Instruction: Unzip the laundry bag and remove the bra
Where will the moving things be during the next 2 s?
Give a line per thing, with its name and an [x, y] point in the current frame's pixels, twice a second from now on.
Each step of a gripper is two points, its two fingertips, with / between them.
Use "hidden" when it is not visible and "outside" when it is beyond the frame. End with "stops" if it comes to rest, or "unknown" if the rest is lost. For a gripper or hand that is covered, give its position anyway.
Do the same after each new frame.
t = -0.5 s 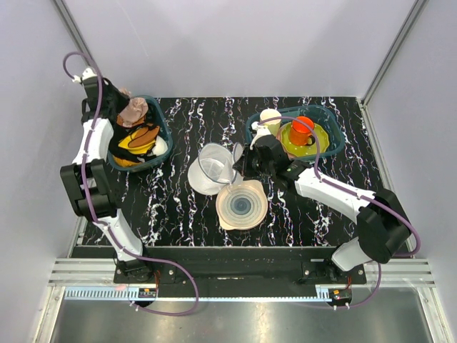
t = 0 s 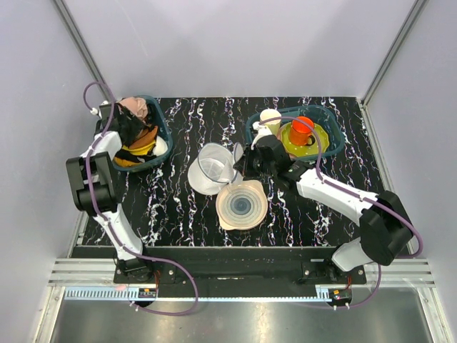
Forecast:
white mesh laundry bag: [214, 169] [216, 167] [223, 161] [225, 164] [225, 164]
robot's left gripper: [134, 136]/[144, 124] [122, 112]/[139, 98] [141, 147]/[159, 136] [144, 150]/[162, 139] [143, 152]/[163, 142]
robot's right gripper: [236, 166]/[236, 166] [237, 167]/[237, 167] [241, 158]/[241, 158] [218, 147]/[239, 144] [253, 148]/[279, 148]

